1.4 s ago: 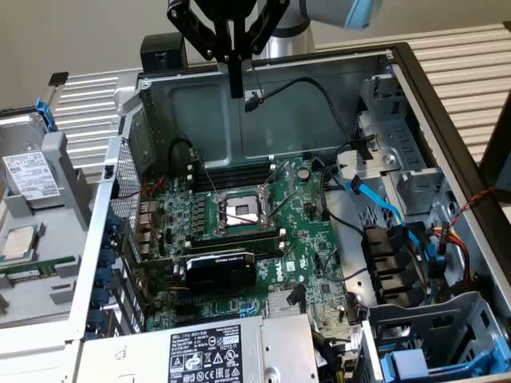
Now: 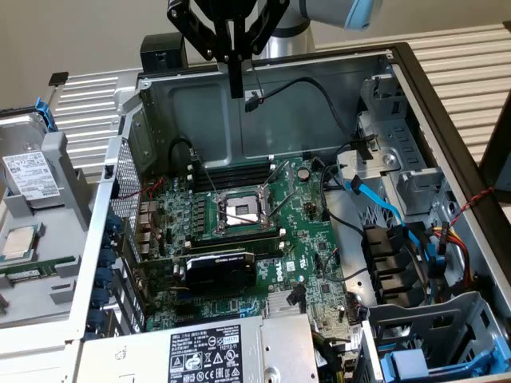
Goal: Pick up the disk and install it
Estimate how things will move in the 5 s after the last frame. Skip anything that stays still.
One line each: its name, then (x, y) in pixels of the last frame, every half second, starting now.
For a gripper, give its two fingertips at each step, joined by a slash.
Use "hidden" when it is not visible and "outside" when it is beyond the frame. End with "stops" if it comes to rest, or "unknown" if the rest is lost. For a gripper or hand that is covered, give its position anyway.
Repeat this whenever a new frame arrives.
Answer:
black robot gripper: (235, 97)/(240, 97) (223, 99)/(228, 99) (211, 100)/(216, 100) (196, 102)/(202, 102) (177, 105)/(183, 105) (158, 107)/(164, 107) (142, 105)/(148, 105) (125, 104)/(132, 103) (113, 99)/(119, 98) (97, 97)/(103, 96) (82, 95)/(88, 95)

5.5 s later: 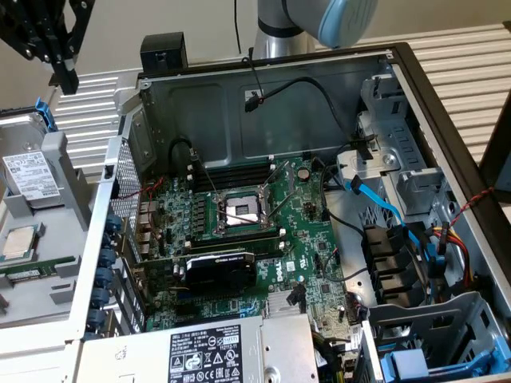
black robot gripper: (67, 94)/(73, 93) (55, 93)/(61, 92) (43, 92)/(49, 91) (30, 91)/(37, 90) (21, 89)/(28, 88) (14, 87)/(20, 86) (8, 85)/(14, 84) (4, 83)/(10, 83) (2, 81)/(8, 80) (0, 77)/(6, 77) outside

